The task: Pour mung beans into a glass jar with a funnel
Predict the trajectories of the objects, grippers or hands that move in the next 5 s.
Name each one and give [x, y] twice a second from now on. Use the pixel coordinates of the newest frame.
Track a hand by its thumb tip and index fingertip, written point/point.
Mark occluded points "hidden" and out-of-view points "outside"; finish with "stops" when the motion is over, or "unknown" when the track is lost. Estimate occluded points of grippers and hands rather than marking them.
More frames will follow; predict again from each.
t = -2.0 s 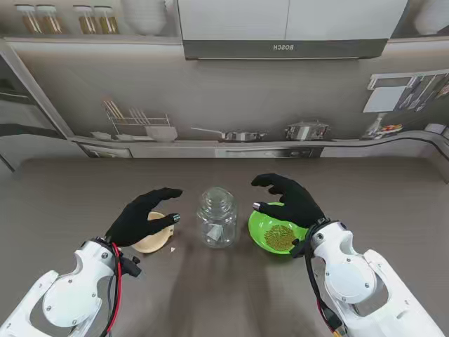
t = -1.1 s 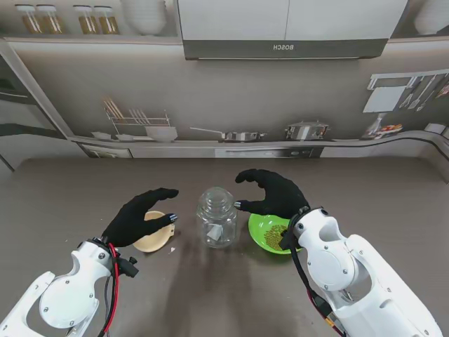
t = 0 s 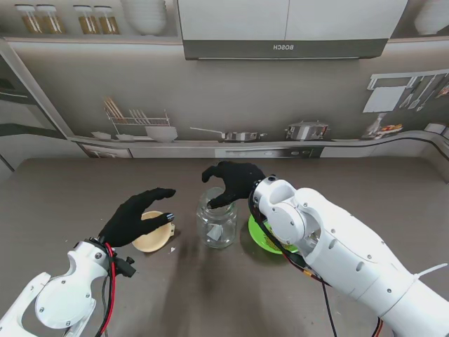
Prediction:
glass jar lid: [217, 200] [217, 200] [217, 200] [217, 200] [217, 200] [217, 200] [217, 200] [217, 201] [218, 198] [224, 193] [263, 192]
right hand: [208, 205]/[203, 180] [210, 213]/[203, 190] [209, 213]/[202, 189] [208, 212]/[201, 189] [208, 213]/[202, 192] [208, 213]/[203, 192] [208, 213]/[204, 192] [208, 213]/[206, 192] [206, 209]/[206, 187] [210, 202]/[211, 180] [250, 200]/[253, 177]

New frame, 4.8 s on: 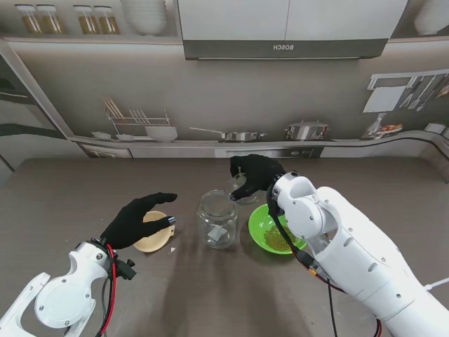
glass jar lid: [244, 190] [294, 196] [330, 216] [336, 228] [340, 235] stops
left hand: [175, 220]/[177, 196] [177, 220]/[180, 197] [180, 221]/[181, 199] [181, 222]/[183, 200] [183, 223]/[184, 201] [183, 224]/[184, 202] [182, 224]/[184, 203] [181, 224]/[184, 203] [180, 224]/[182, 203] [179, 224]/[181, 202] [174, 222]/[176, 199]
right hand: [231, 197]/[233, 175] [281, 204]/[286, 181] [316, 223]/[322, 202] [323, 233]/[328, 214] [328, 240]/[332, 222] [330, 240]/[331, 221] [330, 241]/[329, 218] [324, 230]/[324, 206] [300, 213]/[300, 191] [257, 199]/[258, 181] [238, 202]/[237, 181]

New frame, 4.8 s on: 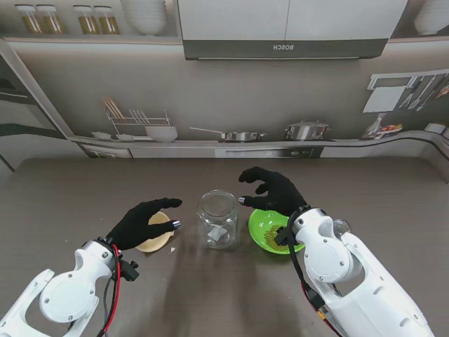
beige funnel: [152, 232] [152, 232] [152, 232] [152, 232] [151, 231] [150, 230] [149, 228] [159, 210] [177, 199] [195, 196] [204, 201]
left hand: [179, 224]/[181, 201] [168, 219]/[168, 195] [157, 215]/[155, 189] [154, 217]/[150, 191] [151, 223]/[146, 200] [146, 223]/[143, 209] [143, 220]/[141, 207] [154, 203]/[149, 187] [174, 194]/[168, 175] [193, 193]/[186, 173] [202, 199]/[195, 178]
right hand: [239, 200]/[239, 180] [235, 205]/[234, 184] [231, 210]/[229, 188] [229, 211]/[227, 189] [229, 211]/[227, 189] [229, 211]/[227, 189] [229, 209]/[228, 189] [232, 208]/[231, 188] [234, 206]/[233, 188] [235, 205]/[236, 187] [242, 198]/[244, 181]

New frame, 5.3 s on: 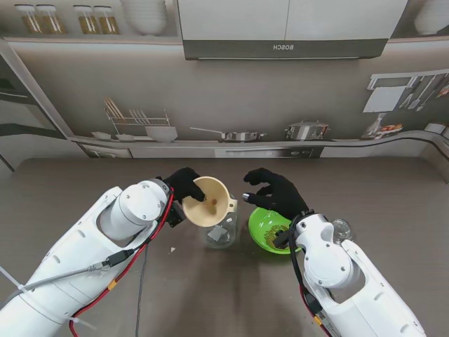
beige funnel: [207, 201] [210, 200] [218, 196] stops
left hand: [206, 199]/[199, 178] [207, 197]/[200, 178] [213, 194]/[202, 177] [212, 193]/[203, 177] [208, 191]/[204, 176] [202, 186]/[199, 172] [193, 191]/[193, 171] [189, 206]/[190, 184] [185, 210]/[186, 186] stops
right hand: [243, 197]/[244, 180] [243, 196]/[245, 180] [243, 196]/[246, 179] [243, 195]/[246, 179] [243, 195]/[246, 179] [243, 195]/[246, 179] [243, 195]/[245, 179] [242, 196]/[245, 181] [254, 196]/[258, 181] [264, 203]/[267, 186] [269, 214]/[270, 195]

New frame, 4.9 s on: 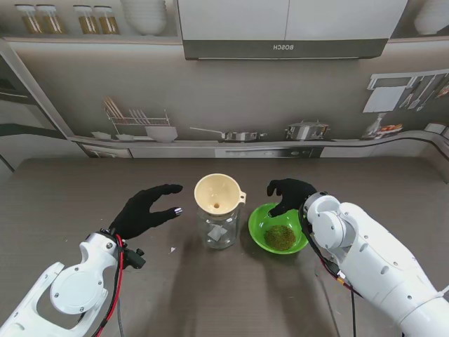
green bowl: [279, 228] [279, 228] [279, 228] [279, 229] [276, 230] [273, 231] [271, 230] [270, 229] [270, 225] [272, 218] [274, 207]
mung beans: [280, 237] [280, 237] [280, 237] [280, 238] [278, 239] [275, 240] [272, 239] [271, 239] [272, 234] [269, 229] [269, 218]
right hand: [269, 214]/[269, 194] [271, 216]/[271, 198] [275, 219]/[272, 201] [278, 224]/[273, 203] [280, 226]/[273, 204] [280, 223]/[274, 204] [280, 220]/[276, 204] [281, 218]/[279, 202] [281, 211]/[282, 197] [284, 206]/[287, 191] [288, 196]/[292, 181]

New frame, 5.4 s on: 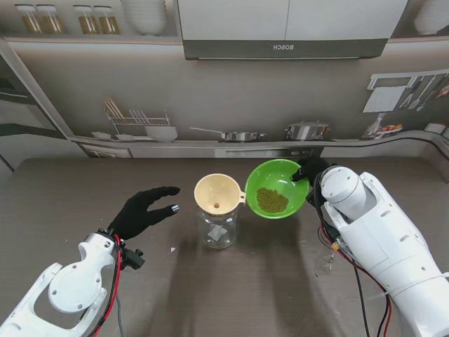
green bowl: [277, 189] [278, 168] [263, 159] [251, 157] [240, 155] [233, 157] [230, 158] [227, 159] [225, 161] stops
mung beans: [272, 200] [272, 181] [257, 171] [246, 170] [236, 169] [229, 174] [226, 174] [224, 174] [224, 181] [222, 194] [219, 219]
left hand: [178, 207]/[179, 190] [177, 207]/[179, 190] [177, 207]/[179, 190] [177, 207]/[178, 190] [176, 206]/[178, 189] [179, 207]/[180, 188] [186, 209]/[189, 187] [191, 210]/[194, 185] stops
right hand: [292, 179]/[298, 164] [294, 159]/[301, 143] [280, 149]/[287, 132] [267, 144]/[273, 128] [255, 140]/[260, 125] [248, 141]/[252, 126] [244, 141]/[247, 126] [239, 140]/[242, 125] [236, 141]/[238, 127] [233, 140]/[235, 129] [231, 138]/[232, 128]

